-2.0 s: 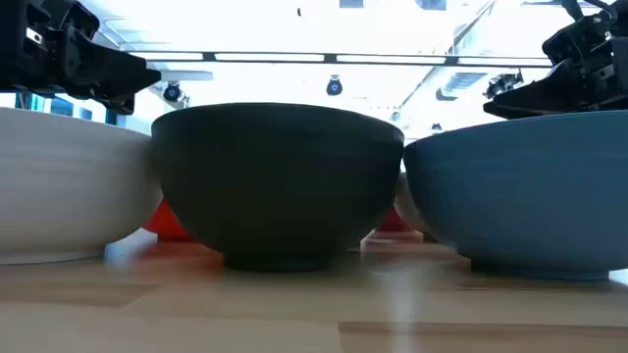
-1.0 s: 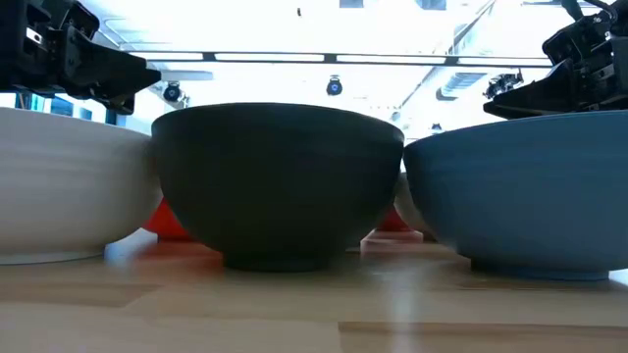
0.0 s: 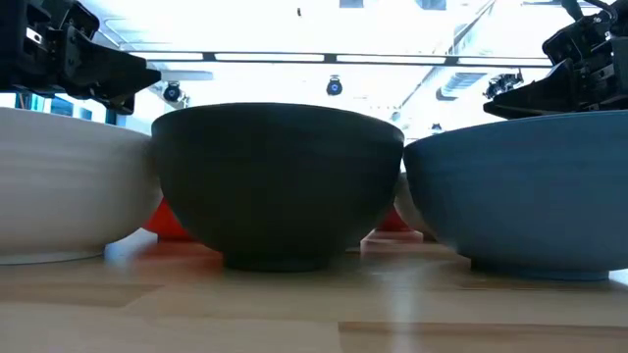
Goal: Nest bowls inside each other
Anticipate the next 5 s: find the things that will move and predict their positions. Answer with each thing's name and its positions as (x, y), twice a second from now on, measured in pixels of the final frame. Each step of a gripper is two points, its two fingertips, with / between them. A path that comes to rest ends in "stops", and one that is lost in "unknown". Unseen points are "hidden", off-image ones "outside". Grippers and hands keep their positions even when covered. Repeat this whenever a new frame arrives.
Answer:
robot's left gripper: (159, 75)/(146, 65) (161, 74)/(148, 64) (157, 72)/(143, 59) (162, 79)/(152, 66) (162, 78)/(151, 65) (157, 53)/(142, 37) (157, 75)/(143, 61) (157, 75)/(143, 62) (158, 73)/(143, 61) (158, 64)/(144, 51) (159, 65)/(145, 52)
robot's right gripper: (486, 122)/(477, 127) (486, 122)/(477, 127) (485, 122)/(477, 126) (485, 122)/(477, 126) (486, 120)/(478, 126) (495, 30)/(485, 43) (436, 60)/(437, 66) (408, 106)/(412, 107) (422, 133)/(431, 137) (425, 186)/(434, 190) (414, 189)/(423, 192)

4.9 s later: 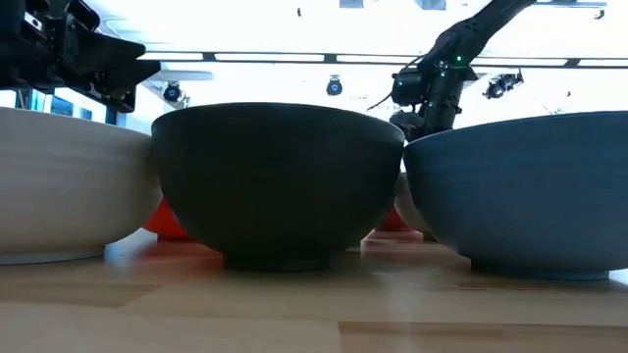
small maroon bowl: (391, 205) (391, 205) (391, 205) (391, 200) (392, 176) (393, 152) (376, 134) (355, 118) hidden hidden hidden
robot's right gripper: (413, 189)/(422, 192) (414, 194)/(424, 196) (417, 200)/(426, 202) (422, 201)/(423, 202) (419, 193)/(419, 193) (415, 157)/(415, 157) (391, 133)/(391, 133) (379, 142)/(379, 142) (367, 161)/(367, 161) (363, 179)/(363, 179) (361, 175)/(361, 175)

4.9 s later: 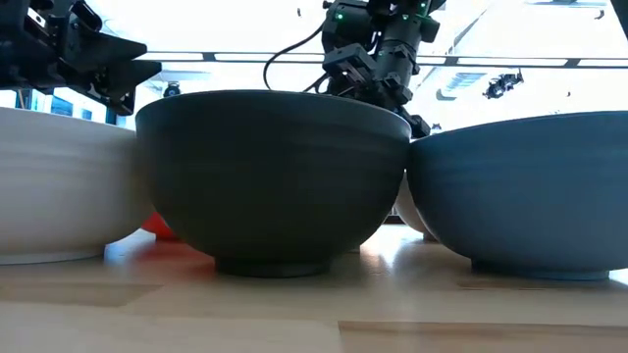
robot's right gripper: (360, 175)/(360, 175) (366, 177)/(366, 177) (364, 176)/(364, 176) (366, 177)/(366, 177) (366, 174)/(366, 174) (364, 174)/(364, 174) (361, 174)/(366, 177) (357, 171)/(365, 178) (360, 174)/(362, 175) (357, 170)/(363, 175) (364, 166)/(373, 174)

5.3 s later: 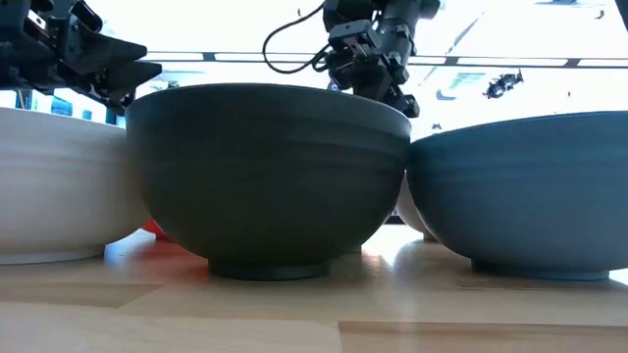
robot's left gripper: (160, 68)/(147, 54) (160, 68)/(147, 54) (160, 69)/(147, 55) (160, 71)/(147, 57) (160, 74)/(147, 60) (158, 80)/(145, 66) (160, 82)/(148, 68) stops
robot's right gripper: (353, 149)/(359, 155) (355, 160)/(356, 160) (352, 170)/(352, 170) (355, 171)/(355, 171) (366, 151)/(368, 153) (437, 172)/(441, 173) (460, 201)/(462, 199) (440, 187)/(443, 188) (435, 179)/(438, 182) (449, 202)/(452, 205) (447, 201)/(448, 201)

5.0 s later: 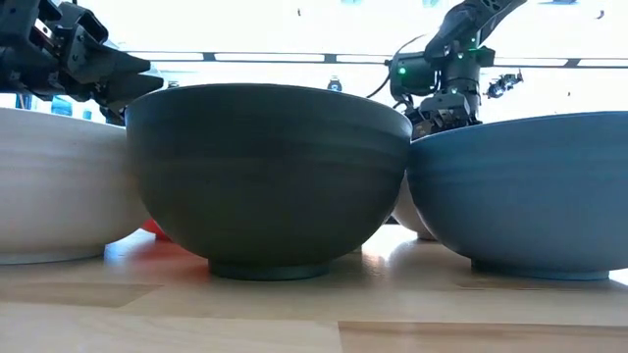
small white ribbed bowl: (438, 204) (435, 199) (413, 119) (373, 73) (335, 77) hidden hidden hidden hidden hidden hidden
robot's left gripper: (162, 81)/(150, 68) (162, 81)/(150, 68) (163, 82)/(152, 69) (163, 78)/(152, 65) (162, 84)/(151, 71) (162, 83)/(151, 70) (160, 82)/(148, 68) (159, 82)/(147, 68) (159, 82)/(147, 68) (160, 82)/(147, 68) (170, 98)/(165, 84)
robot's right gripper: (447, 201)/(448, 201) (449, 199)/(449, 199) (439, 138)/(439, 138) (381, 101)/(381, 101) (354, 121)/(354, 121) (344, 131)/(344, 131) (349, 150)/(349, 150) (348, 161)/(348, 161) (360, 185)/(360, 185) (349, 156)/(352, 159) (354, 136)/(356, 140)

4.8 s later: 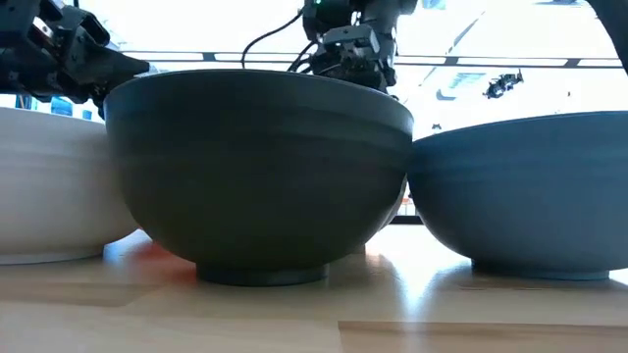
robot's left gripper: (162, 86)/(151, 71) (174, 129)/(178, 119) (176, 149)/(186, 142) (177, 176)/(187, 173) (188, 182)/(195, 180) (190, 181)/(196, 179) (191, 180)/(194, 180) (190, 181)/(194, 180) (188, 193)/(191, 193) (199, 188)/(202, 187) (198, 187)/(201, 186)
robot's right gripper: (354, 153)/(357, 157) (346, 69)/(346, 73) outside/(366, 2) (379, 2)/(377, 8) (379, 3)/(377, 8) (382, 4)/(380, 10) outside/(380, 4) outside/(381, 1) outside stops

